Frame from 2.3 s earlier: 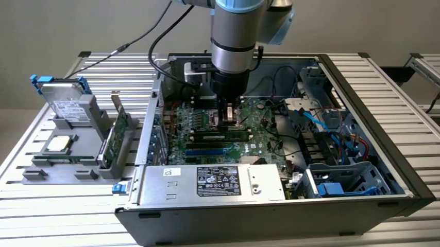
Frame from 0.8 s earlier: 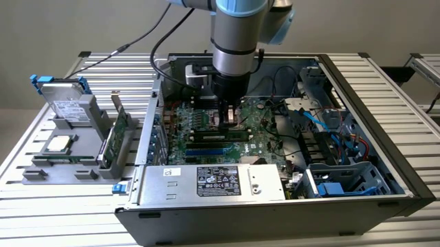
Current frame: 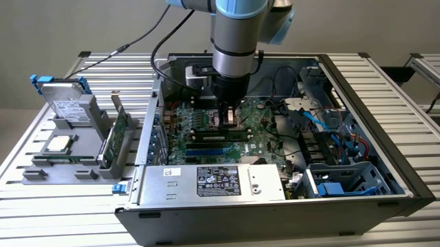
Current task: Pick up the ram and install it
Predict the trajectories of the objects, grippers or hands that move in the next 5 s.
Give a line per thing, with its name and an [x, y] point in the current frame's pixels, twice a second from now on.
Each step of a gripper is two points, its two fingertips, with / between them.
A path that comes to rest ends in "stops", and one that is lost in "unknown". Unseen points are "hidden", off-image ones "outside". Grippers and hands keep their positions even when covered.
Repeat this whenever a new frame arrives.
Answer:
gripper: [223, 132]/[223, 132] [223, 129]/[223, 129] [223, 128]/[223, 128] [223, 125]/[223, 125] stops

